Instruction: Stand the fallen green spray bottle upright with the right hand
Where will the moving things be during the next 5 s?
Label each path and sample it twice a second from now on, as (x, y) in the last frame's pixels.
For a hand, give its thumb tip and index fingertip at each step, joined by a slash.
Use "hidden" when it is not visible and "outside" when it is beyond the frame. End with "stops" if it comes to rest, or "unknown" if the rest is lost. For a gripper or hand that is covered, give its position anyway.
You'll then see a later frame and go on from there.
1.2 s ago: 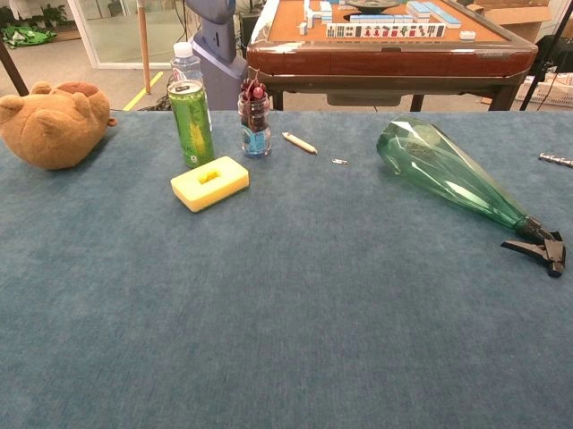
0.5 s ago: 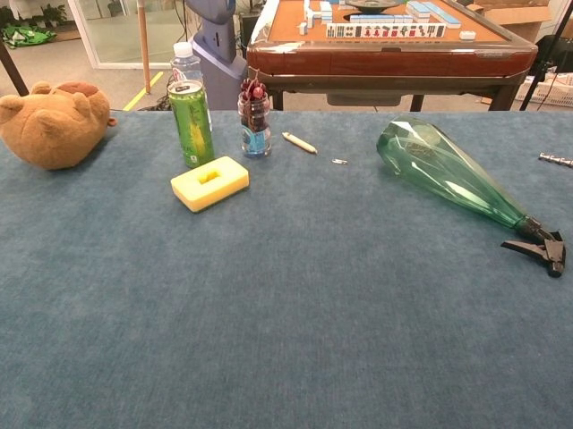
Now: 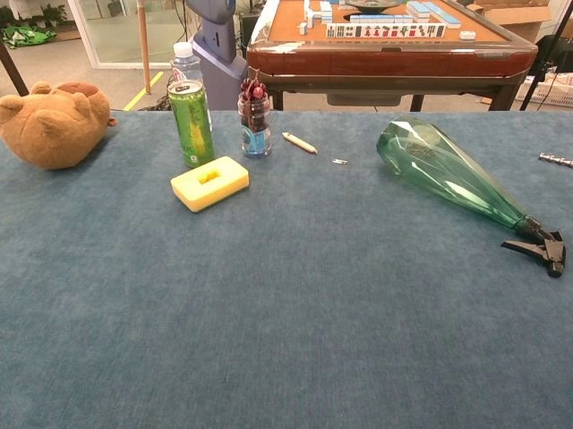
green spray bottle: (458, 183) (458, 183) (458, 183) (422, 193) (381, 206) (377, 208) (377, 208) (383, 213) (414, 233) (440, 247) (440, 247)
right robot hand: outside (571, 214)/(550, 160) (562, 244)/(517, 186) (518, 270)/(470, 209) (469, 261)/(415, 205) (413, 198)/(362, 163) (333, 159)/(294, 143) (336, 150)/(303, 140) (412, 151)/(376, 139) (480, 172)/(431, 136) (455, 227)/(375, 163)

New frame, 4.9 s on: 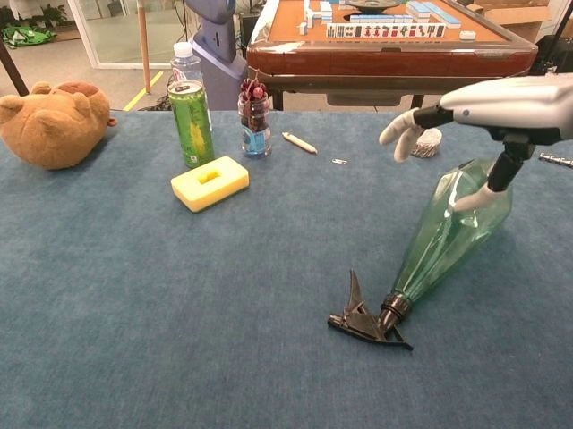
green spray bottle: (440, 247) (440, 247) (440, 247) (437, 244) (425, 223) (410, 181) (408, 143) (399, 141) (404, 146) (416, 147) (412, 147)
right robot hand: (454, 207)/(381, 141) (457, 268)/(373, 217) (451, 288)/(378, 251) (440, 290)/(385, 263) (420, 260)/(384, 237) (403, 197)/(374, 173) (400, 125)/(376, 117) (398, 113)/(374, 110) (403, 124)/(374, 113) (417, 139)/(382, 104) (453, 147)/(422, 95)

